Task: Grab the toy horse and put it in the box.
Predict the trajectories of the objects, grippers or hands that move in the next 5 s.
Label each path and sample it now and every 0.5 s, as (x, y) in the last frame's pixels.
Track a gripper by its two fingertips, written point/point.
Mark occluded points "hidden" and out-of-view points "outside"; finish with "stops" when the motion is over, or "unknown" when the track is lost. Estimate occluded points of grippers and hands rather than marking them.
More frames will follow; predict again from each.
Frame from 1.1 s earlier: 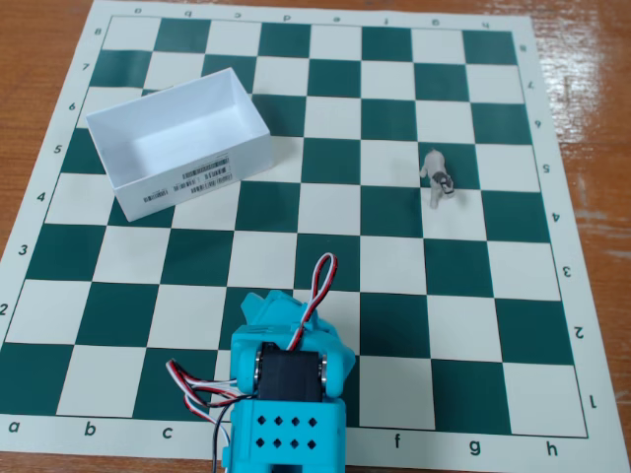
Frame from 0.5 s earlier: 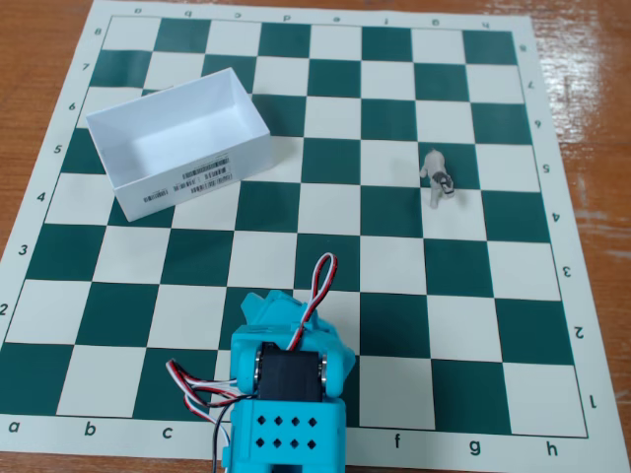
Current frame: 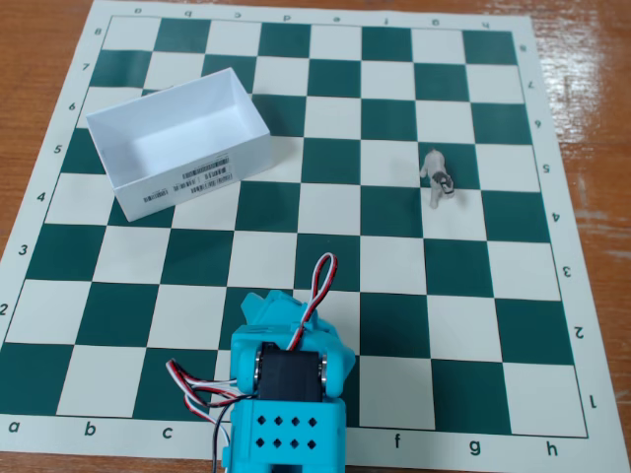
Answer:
gray toy horse: (437, 176) (437, 176) (437, 176) (437, 176) hidden hidden hidden hidden hidden (464, 178) (376, 137)
gripper: outside outside (337, 388)/(360, 337) (401, 295)/(425, 242) (440, 233)/(460, 180) (458, 202)/(477, 151) (443, 196)/(460, 146) (441, 204)/(457, 156) (446, 214)/(459, 177) (451, 217)/(452, 214) (357, 175)/(358, 171)

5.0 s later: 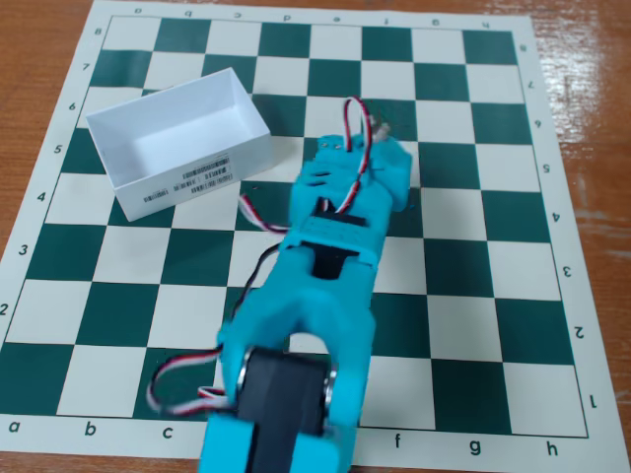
gray toy horse: (376, 137) (278, 104) (197, 78) (180, 84) hidden (202, 135) stops
gripper: (357, 175)/(358, 171) (209, 104)/(208, 101) (184, 42)/(183, 39) (172, 50)/(172, 47) (170, 48)/(160, 2) (261, 145)/(262, 88) (296, 289)/(304, 232) (292, 443)/(304, 381) outside outside outside

